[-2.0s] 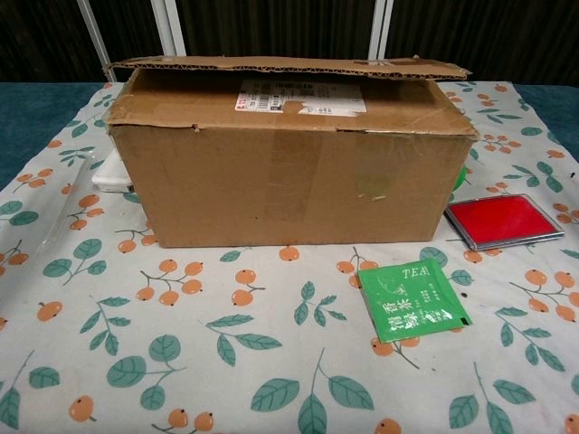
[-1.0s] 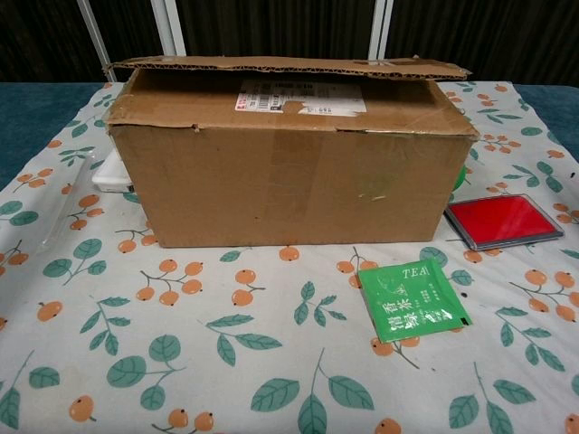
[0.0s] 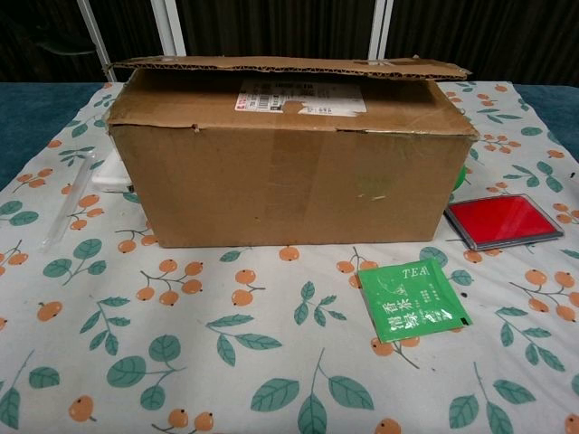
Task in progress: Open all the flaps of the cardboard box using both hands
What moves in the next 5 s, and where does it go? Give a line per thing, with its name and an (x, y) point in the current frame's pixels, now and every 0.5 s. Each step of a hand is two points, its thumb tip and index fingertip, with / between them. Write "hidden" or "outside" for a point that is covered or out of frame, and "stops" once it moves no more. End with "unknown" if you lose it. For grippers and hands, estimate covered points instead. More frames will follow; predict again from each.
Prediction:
brown cardboard box: (291, 149) (291, 149) (291, 143) (291, 128) (291, 128) (291, 149) stops
left robot hand: (52, 47)/(93, 47) (98, 72)/(141, 78) (109, 43)/(172, 54) outside outside outside outside outside outside outside outside

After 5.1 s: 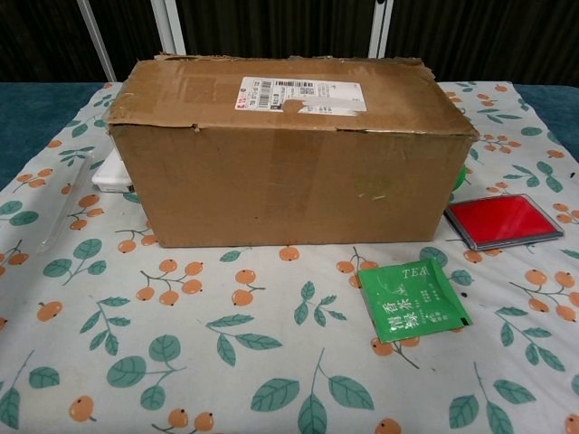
brown cardboard box: (291, 149) (291, 149) (291, 149) (291, 146) (291, 138) (291, 128) (290, 122) stops
right robot hand: outside (391, 37)/(366, 43) (383, 59)/(352, 59) (379, 56)/(350, 55) (375, 41)/(355, 39) (373, 16)/(359, 17) outside outside outside outside outside

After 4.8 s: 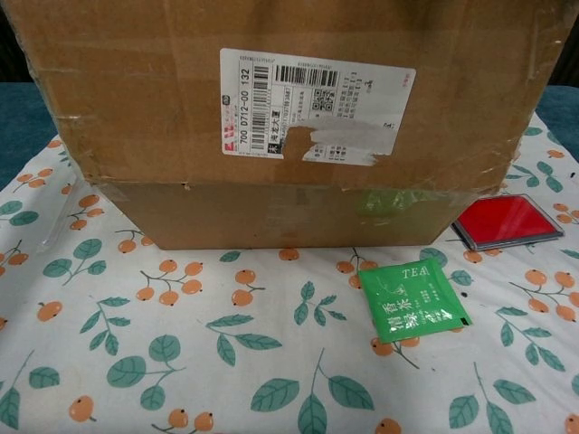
brown cardboard box: (289, 118) (289, 122) (282, 179) (289, 174) stops
left robot hand: outside outside outside outside outside outside outside outside (255, 27)/(270, 20) (280, 69)/(287, 62) (285, 85)/(290, 79)

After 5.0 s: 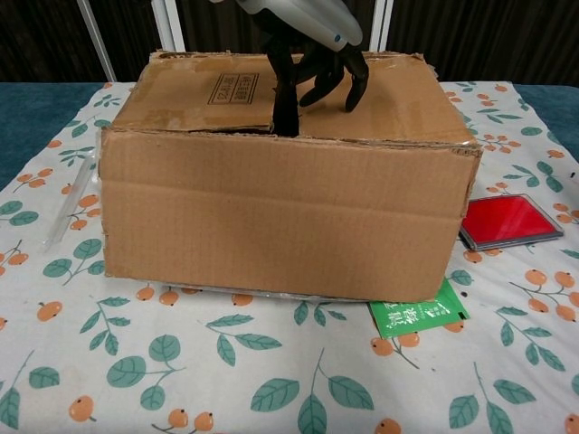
brown cardboard box: (289, 174) (288, 174) (273, 173) (264, 168) (260, 165) (257, 164) (249, 163) (243, 163) (245, 170) (254, 174) (256, 174)
left robot hand: (286, 85)/(291, 79) (266, 92)/(275, 88) (246, 80)/(256, 75) (222, 42)/(228, 46) outside outside outside outside outside outside outside

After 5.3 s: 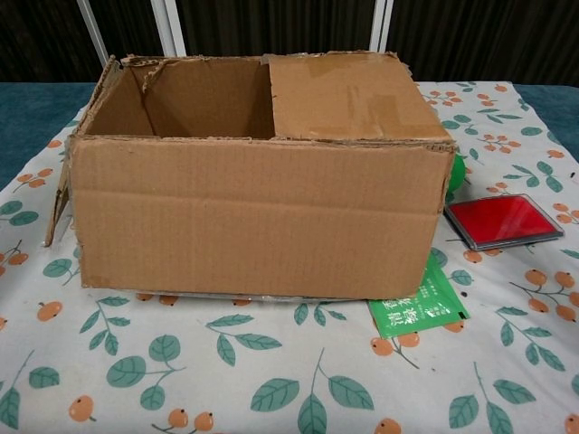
brown cardboard box: (257, 174) (257, 174) (257, 174) (257, 174) (257, 174) (257, 174) (259, 171) (265, 168) (282, 161) (287, 154) (294, 149)
right robot hand: outside outside (295, 31)/(253, 49) (266, 88)/(248, 101) (281, 97)/(265, 112) (292, 96)/(278, 111) (303, 70)/(286, 86) (320, 40)/(303, 57) (354, 11)/(338, 27) outside outside

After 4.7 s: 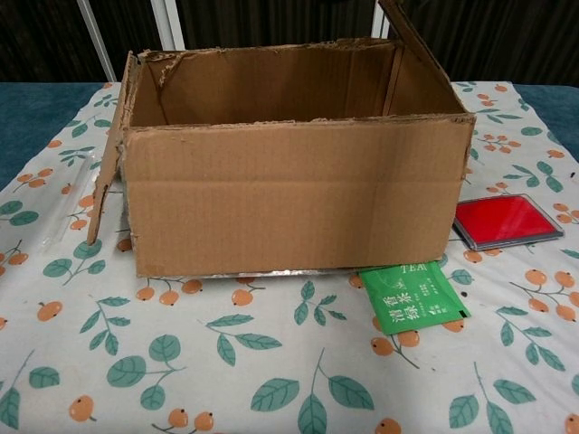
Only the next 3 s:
brown cardboard box: (289, 151) (298, 148) (301, 148) (303, 149) (296, 154) stops

